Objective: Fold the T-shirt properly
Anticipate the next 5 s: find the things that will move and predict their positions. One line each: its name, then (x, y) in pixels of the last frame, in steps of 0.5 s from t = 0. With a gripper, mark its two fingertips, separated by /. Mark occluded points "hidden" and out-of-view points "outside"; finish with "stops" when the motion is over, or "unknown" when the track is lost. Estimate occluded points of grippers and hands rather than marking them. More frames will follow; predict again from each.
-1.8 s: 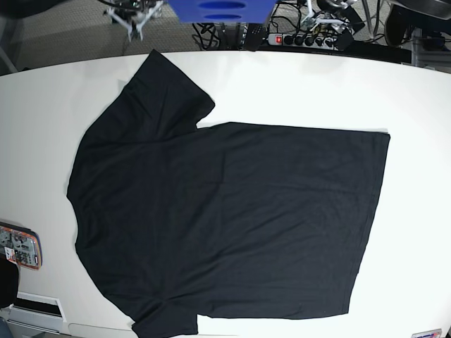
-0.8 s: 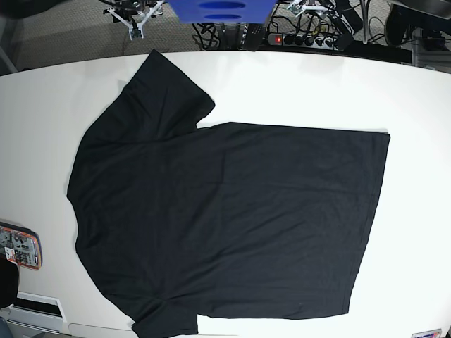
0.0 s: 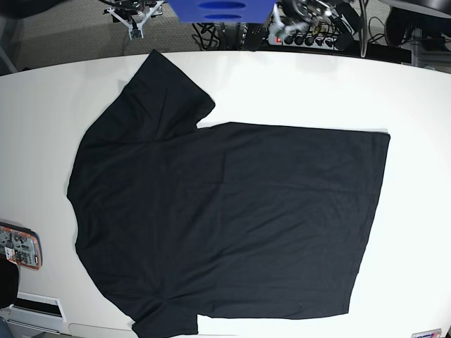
robot's left gripper: (276, 29)/(255, 15) (281, 16)/outside outside outside outside outside outside outside outside (331, 24)/(329, 23) (347, 61)/(345, 60)
robot's right gripper: (147, 9)/(128, 11) (147, 10)/(128, 12) (147, 10)/(127, 12) (147, 10)/(127, 12) (147, 9)/(127, 12) (146, 9)/(127, 12) (128, 2)/(128, 2) outside/(122, 0) (94, 3)/(94, 3) (63, 39)/(63, 39) (43, 56)/(42, 56)

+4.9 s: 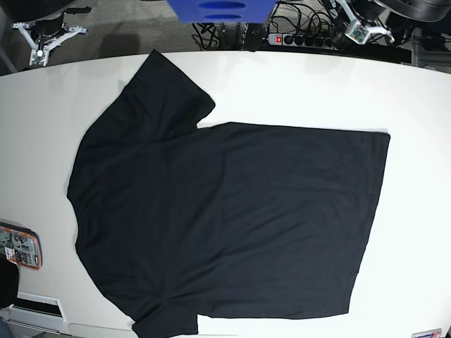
robot's left gripper: (342, 52)/(340, 51) (377, 86)/(375, 85) (406, 109)/(402, 106) (415, 115)/(398, 97) (418, 132)/(400, 115) stops
robot's right gripper: (44, 50)/(44, 50) (40, 48)/(40, 48) (55, 66)/(45, 71) (109, 77)/(101, 84) (144, 71)/(136, 79) (155, 65)/(147, 73) (159, 78)/(151, 87) (164, 76)/(156, 84) (169, 65)/(161, 74) (162, 70)/(154, 77) (141, 77)/(140, 78)

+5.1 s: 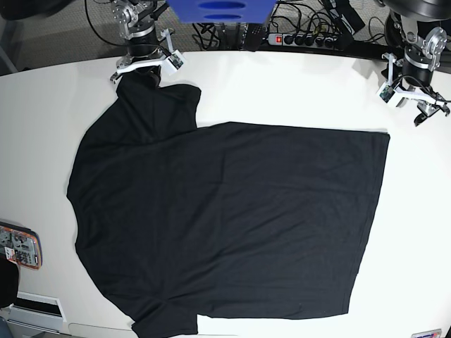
black T-shirt: (216, 209) (215, 209) (214, 209) (214, 209) (213, 209) (212, 209) (211, 208) (209, 206) (208, 213) (206, 223) (207, 239)
robot's left gripper: (418, 131)/(399, 113) (417, 125)/(399, 108) (386, 147)/(373, 128) (381, 155)/(370, 135) (374, 149)/(371, 143) (369, 144)/(369, 143) (370, 142)/(369, 142) (378, 155)/(378, 155) (380, 165)/(379, 165) (377, 195)/(377, 195) (381, 217)/(381, 216)
robot's right gripper: (139, 77)/(138, 78) (131, 76)/(130, 77) (129, 74)/(128, 75) (129, 74)/(128, 75) (129, 73)/(128, 74) (129, 73)/(128, 73) (123, 75)/(123, 75) (117, 83)/(116, 84) (107, 107)/(107, 107) (86, 148)/(85, 148) (79, 193)/(78, 193)

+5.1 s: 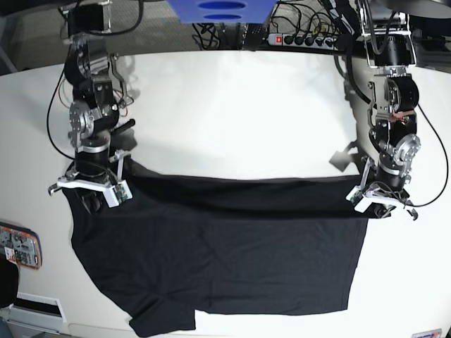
robot's left gripper: (380, 220)/(380, 220) (362, 220)/(362, 220) (367, 232)/(367, 232) (366, 241)/(365, 241) (358, 239)/(358, 239) (365, 234)/(365, 233) (362, 233)/(361, 233) (361, 233)/(361, 232) (362, 233)/(362, 233) (383, 269)/(367, 241) (394, 276)/(379, 248)
robot's right gripper: (77, 202)/(76, 202) (91, 190)/(90, 190) (96, 212)/(95, 212) (97, 195)/(97, 196) (93, 210)/(92, 210) (99, 209)/(98, 209) (103, 207)/(92, 216) (106, 234)/(85, 243) (102, 251)/(80, 259) (109, 240)/(87, 249) (141, 222)/(121, 236)

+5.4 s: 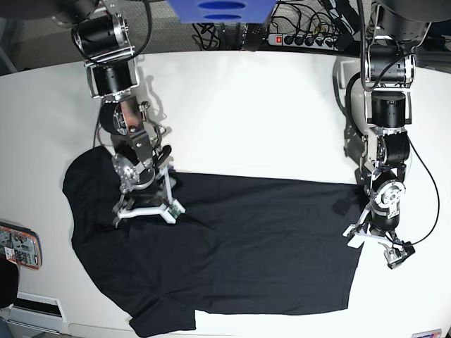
robot's left gripper: (392, 271)/(377, 243) (392, 271)/(377, 243) (392, 271)/(377, 243) (391, 271)/(377, 243) (391, 271)/(377, 243) (392, 271)/(377, 243) (387, 257)/(358, 237) (353, 245)/(316, 241) (356, 215)/(320, 212) (373, 199)/(337, 199) (380, 222)/(343, 223)
robot's right gripper: (144, 205)/(126, 220) (144, 200)/(127, 215) (143, 202)/(126, 217) (139, 210)/(122, 226) (140, 214)/(123, 230) (138, 228)/(122, 244) (139, 243)/(115, 252) (123, 217)/(101, 216) (130, 195)/(109, 194) (131, 179)/(109, 178) (130, 179)/(109, 178)

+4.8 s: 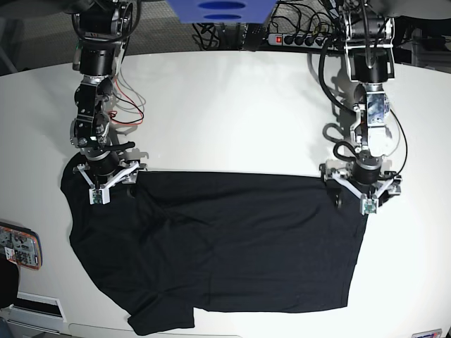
black T-shirt: (206, 239) (206, 239) (206, 235) (211, 218) (216, 202) (220, 187) (221, 172) (214, 161) (212, 156) (210, 152) (213, 150)
robot's left gripper: (381, 210)/(344, 211) (352, 233)/(316, 228) (358, 207)/(323, 205) (366, 181)/(331, 180) (370, 141)/(333, 139) (369, 121)/(332, 120) (372, 117)/(334, 115) (376, 117)/(339, 114) (375, 113)/(338, 110) (374, 112)/(337, 109) (365, 87)/(327, 81)
robot's right gripper: (130, 179)/(109, 178) (131, 179)/(109, 178) (131, 171)/(109, 171) (131, 155)/(109, 155) (131, 143)/(109, 144) (130, 130)/(107, 132) (129, 101)/(106, 104) (122, 78)/(99, 80) (124, 71)/(100, 74) (124, 65)/(100, 68) (134, 77)/(110, 81)

